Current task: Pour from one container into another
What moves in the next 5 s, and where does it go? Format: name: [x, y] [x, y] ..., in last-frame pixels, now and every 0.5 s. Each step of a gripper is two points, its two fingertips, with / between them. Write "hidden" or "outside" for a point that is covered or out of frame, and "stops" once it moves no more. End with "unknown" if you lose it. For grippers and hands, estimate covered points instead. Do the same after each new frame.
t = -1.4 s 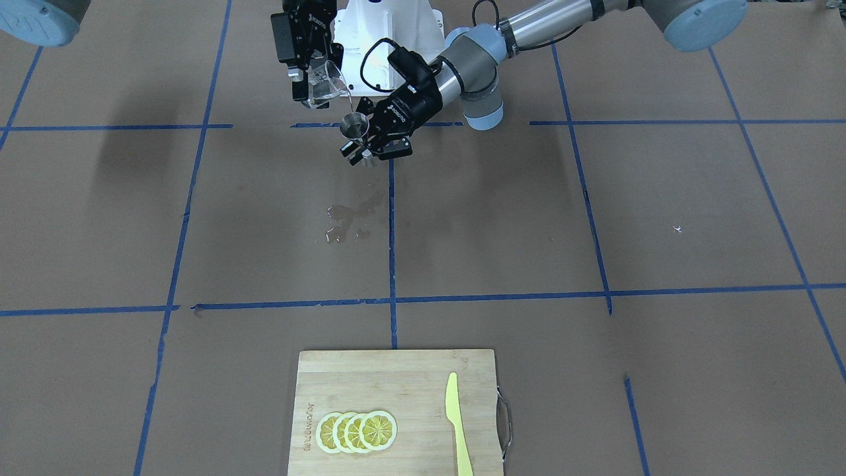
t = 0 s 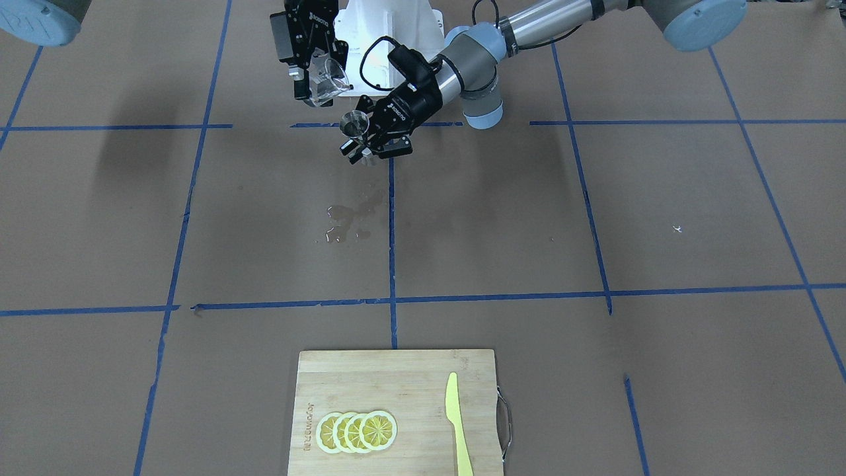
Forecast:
small clear glass cup: [326, 79] [326, 77] [325, 75] [306, 80] [280, 88] [257, 96] [240, 104] [231, 109] stops
steel double-cone jigger: [360, 136] [364, 134] [369, 132] [403, 133] [449, 136] [511, 146] [592, 166] [651, 182] [691, 186] [724, 184] [736, 187]
robot's left gripper: [348, 162]/[341, 155] [348, 161]/[342, 154] [354, 158]/[347, 151] [384, 161]/[377, 154] [439, 162]/[430, 156] [497, 182]/[486, 178] [588, 204]/[575, 202] [658, 214]/[646, 212] [713, 219]/[701, 218] [738, 210]/[726, 209] [742, 213]/[731, 212]
robot's right gripper: [326, 104]/[305, 98] [330, 103]/[307, 97] [336, 98]/[309, 94] [328, 86]/[296, 83] [304, 99]/[269, 97] [269, 123]/[232, 122] [256, 129]/[219, 128] [250, 133]/[212, 132] stops

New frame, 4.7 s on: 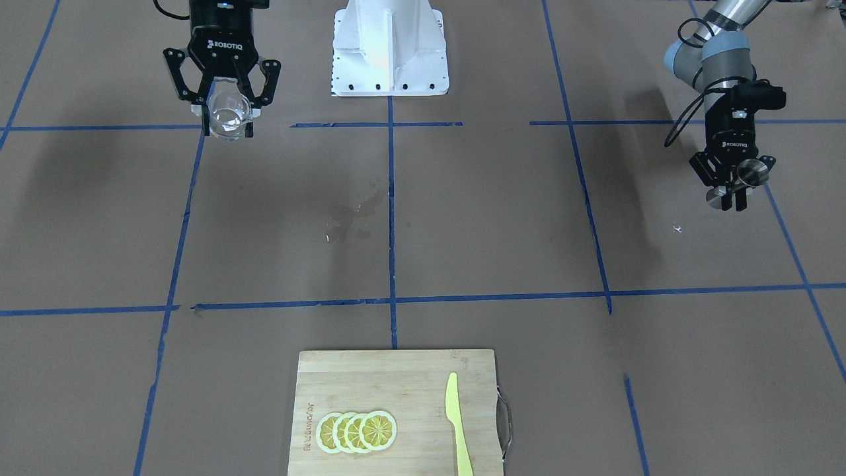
steel double-cone jigger: [738, 182] [735, 190] [733, 197] [729, 201] [724, 204] [718, 206] [717, 207] [717, 207] [716, 208] stops
robot's left gripper: [740, 210]/[729, 209] [742, 217]/[732, 217] [735, 223]/[725, 222] [721, 226]/[711, 225] [714, 227]/[704, 225] [714, 228]/[705, 226] [715, 229]/[705, 228] [714, 229]/[705, 228] [714, 229]/[704, 228] stops

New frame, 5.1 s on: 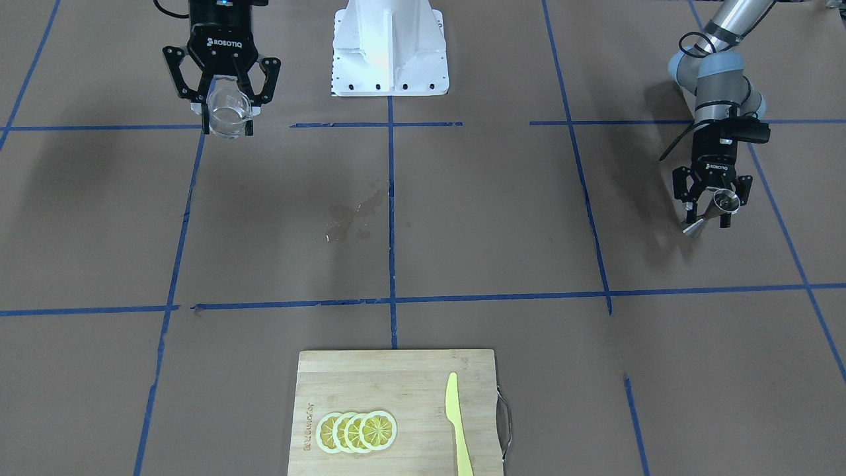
small clear glass cup: [229, 111] [229, 111] [229, 111] [229, 110] [230, 108] [230, 109] [229, 110] [230, 115] [237, 141] [245, 168] [226, 189]
robot's left gripper: [722, 228]/[694, 224] [738, 220]/[693, 215] [759, 209]/[713, 204] [749, 205]/[704, 199] [781, 187]/[736, 182] [787, 178]/[742, 171] [795, 193]/[750, 186] [827, 222]/[778, 218] outside/[804, 248] stops
robot's right gripper: [247, 134]/[209, 133] [247, 134]/[209, 133] [247, 134]/[209, 133] [248, 133]/[210, 132] [249, 133]/[211, 132] [249, 132]/[211, 131] [248, 133]/[210, 132] [247, 136]/[209, 134] [247, 157]/[210, 155] [267, 188]/[233, 188] [252, 212]/[220, 214]

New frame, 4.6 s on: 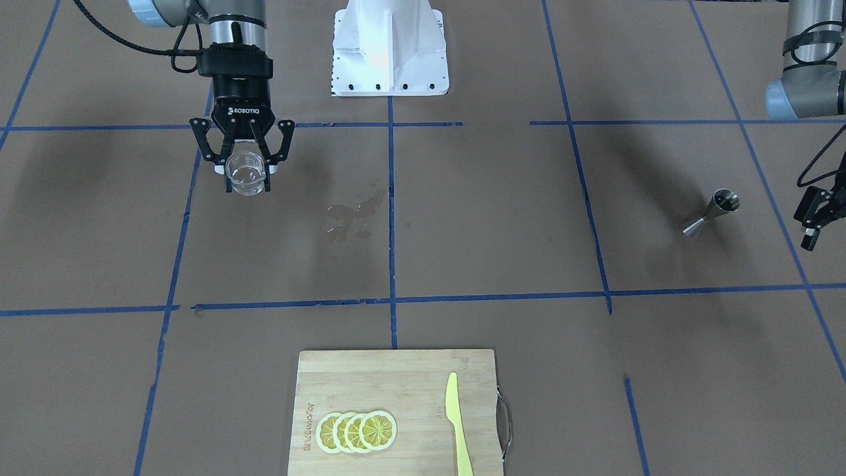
small clear glass cup: [246, 172] [222, 192] [198, 212] [192, 218] stops
robot's right gripper: [266, 191]/[233, 191] [249, 216]/[217, 218] [217, 233]/[186, 235] [209, 236]/[181, 238] [212, 234]/[185, 236] [213, 233]/[187, 235] [212, 235]/[187, 237] [212, 235]/[186, 236] [222, 228]/[177, 231] [223, 221]/[175, 224] [214, 199]/[165, 204]

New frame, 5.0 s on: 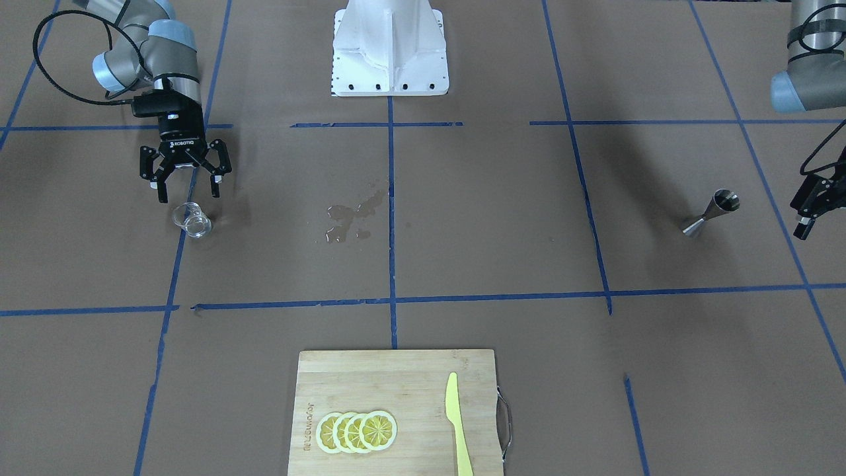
robot's left gripper: outside/[802, 239] outside/[802, 238] outside/[801, 238] outside/[797, 237] [837, 245]/[789, 237] outside/[818, 239] outside outside outside/[843, 168] outside/[841, 167] outside
robot's right gripper: [214, 199]/[165, 204] [199, 179]/[149, 186] [152, 169]/[102, 178] [104, 196]/[50, 202] [31, 244]/outside outside outside outside outside outside outside

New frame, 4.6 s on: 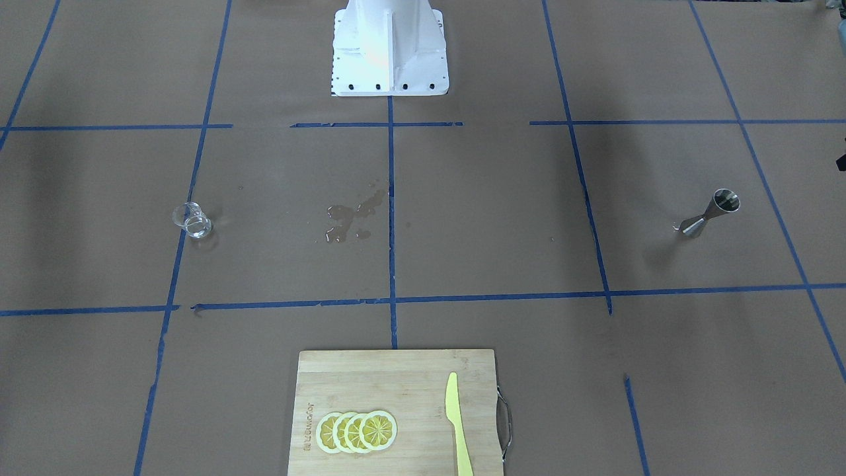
robot's left gripper: outside/[841, 166] outside outside outside outside outside outside outside outside outside outside

